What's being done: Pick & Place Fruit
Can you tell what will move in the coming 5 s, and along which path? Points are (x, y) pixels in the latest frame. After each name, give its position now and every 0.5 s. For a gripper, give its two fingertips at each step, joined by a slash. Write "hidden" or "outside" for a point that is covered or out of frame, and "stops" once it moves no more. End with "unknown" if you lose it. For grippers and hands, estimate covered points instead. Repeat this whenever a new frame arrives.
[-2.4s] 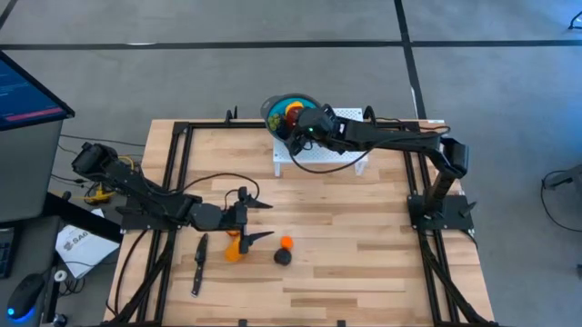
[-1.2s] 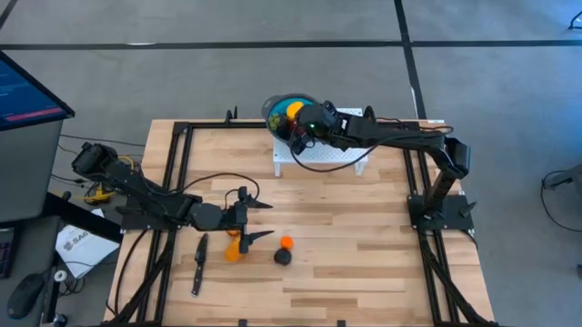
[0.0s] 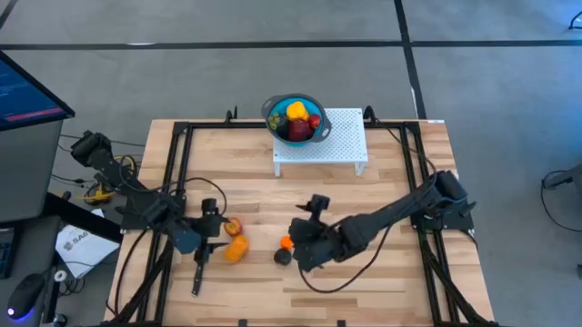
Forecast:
red-yellow apple: (233, 227) (238, 227) (242, 227) (242, 226) (248, 219) (259, 205) (264, 197) (265, 197) (268, 205) (286, 199) (309, 142)
robot's left gripper: (231, 222)/(228, 242) (234, 222)/(234, 240) (240, 215)/(242, 233) (244, 215)/(245, 234) (249, 215)/(251, 228) (266, 197)/(265, 209) (270, 187)/(269, 199) (270, 188)/(270, 201) (271, 190)/(270, 203) (273, 186)/(270, 208) (271, 212)/(265, 235)
robot's right gripper: (290, 225)/(297, 205) (316, 218)/(326, 203) (310, 219)/(321, 205) (304, 217)/(314, 202) (300, 214)/(312, 200) (278, 218)/(288, 200) (265, 207)/(274, 188) (258, 205)/(268, 183) (261, 208)/(267, 193) (285, 221)/(289, 207) (303, 139)/(314, 127)

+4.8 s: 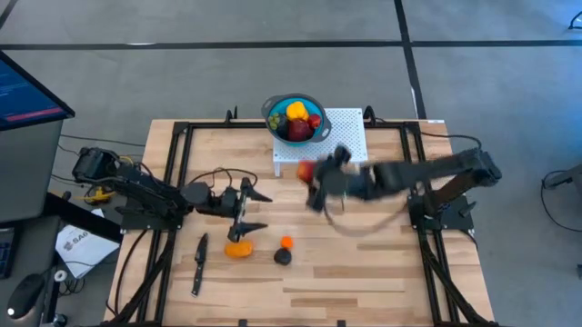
red-yellow apple: (306, 171) (312, 100) (309, 106) (307, 110) stops
robot's left gripper: (273, 202)/(268, 226) (271, 219)/(264, 241) (271, 219)/(264, 241) (271, 219)/(264, 241) (271, 219)/(264, 241) (271, 219)/(266, 240) (270, 218)/(266, 240) (263, 236)/(257, 257) (239, 246)/(236, 266) (241, 239)/(241, 258) (246, 248)/(247, 264)
robot's right gripper: (301, 179)/(310, 164) (304, 114)/(314, 106) (301, 117)/(311, 110) (300, 118)/(313, 108) (295, 111)/(309, 101) (301, 119)/(314, 103) (314, 175)/(322, 156) (312, 255)/(312, 234) (293, 263)/(295, 243) (297, 278)/(295, 257) (301, 283)/(298, 263)

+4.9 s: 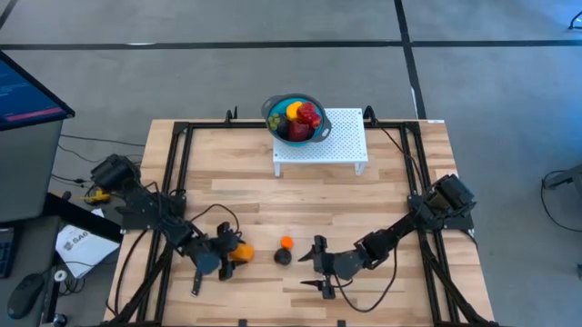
oblong orange fruit: (240, 252) (250, 253) (280, 193) (287, 108) (285, 83) (287, 92) (284, 102) stops
robot's left gripper: (246, 245)/(247, 263) (259, 246)/(260, 262) (291, 184)/(292, 203) (292, 91)/(299, 106) (289, 79)/(297, 89) (293, 89)/(300, 98) (292, 90)/(299, 102) (280, 115)/(283, 132) (257, 187)/(254, 205) (249, 213)/(248, 229) (252, 215)/(251, 231)
robot's right gripper: (300, 282)/(298, 262) (300, 282)/(298, 261) (298, 279)/(296, 259) (292, 266)/(293, 247) (295, 233)/(300, 216) (292, 219)/(298, 204) (291, 217)/(297, 201) (292, 222)/(298, 206) (297, 258)/(293, 240) (295, 249)/(288, 232) (287, 246)/(281, 234)

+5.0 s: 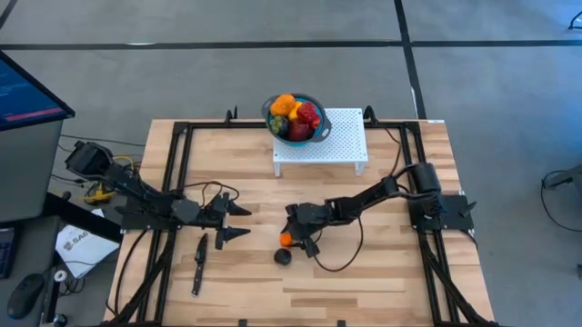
small round orange: (286, 240) (286, 216) (309, 140) (317, 124) (316, 125) stops
robot's left gripper: (252, 215)/(251, 231) (252, 208)/(252, 224) (251, 203)/(253, 219) (251, 202)/(253, 218) (251, 202)/(253, 218) (251, 201)/(253, 218) (258, 218)/(256, 236) (286, 247)/(281, 266) (287, 244)/(286, 262) (278, 253)/(278, 270) (281, 254)/(283, 270)
robot's right gripper: (287, 246)/(281, 234) (285, 222)/(283, 214) (308, 136)/(315, 128) (311, 130)/(317, 123) (307, 132)/(317, 120) (301, 170)/(306, 153) (299, 244)/(300, 226) (306, 268)/(308, 251) (316, 286)/(320, 269) (328, 299)/(332, 282) (327, 296)/(331, 279)

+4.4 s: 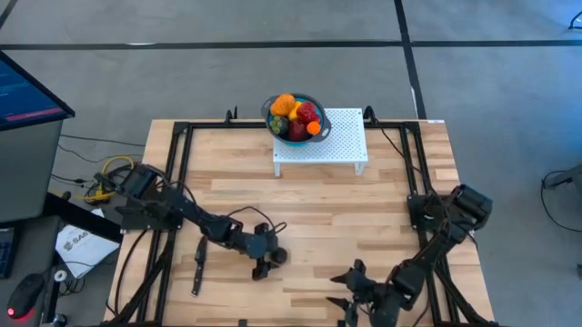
round black fruit: (279, 256) (281, 257) (282, 257) (284, 258) (290, 248) (294, 226) (284, 158) (281, 108) (285, 101) (287, 107) (291, 110)
robot's left gripper: (279, 250)/(279, 267) (280, 255)/(282, 270) (283, 249)/(286, 265) (286, 249)/(290, 266) (287, 253)/(290, 266) (296, 223)/(302, 240) (289, 154)/(300, 172) (276, 97)/(285, 111) (282, 93)/(292, 106) (284, 98)/(294, 111) (281, 96)/(294, 112)
robot's right gripper: (327, 298)/(331, 281) (327, 296)/(332, 279) (326, 297)/(331, 280) (326, 297)/(331, 280) (324, 294)/(329, 277) (313, 276)/(320, 259) (301, 242)/(309, 227) (298, 205)/(305, 191) (296, 199)/(304, 185) stops

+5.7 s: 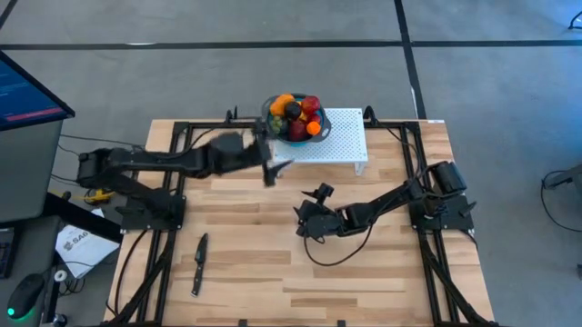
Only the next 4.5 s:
black knife: (200, 263) (200, 263) (200, 263) (200, 263) (199, 263) (217, 259) (257, 244) (301, 226) (302, 207) (301, 192)
robot's left gripper: (290, 136)/(295, 157) (249, 203)/(253, 222) (184, 259)/(199, 268) (191, 275)/(207, 281) (197, 274)/(207, 279) (205, 274)/(210, 277) (260, 250)/(263, 254) (298, 234)/(299, 241) (306, 212)/(305, 219) (307, 197)/(305, 205)
robot's right gripper: (294, 207)/(301, 193) (292, 204)/(300, 190) (287, 219)/(294, 203) (290, 246)/(295, 229) (301, 270)/(304, 252) (321, 295)/(323, 276) (336, 299)/(338, 281) (336, 277)/(336, 261) (309, 241)/(309, 224) (303, 220)/(302, 199)

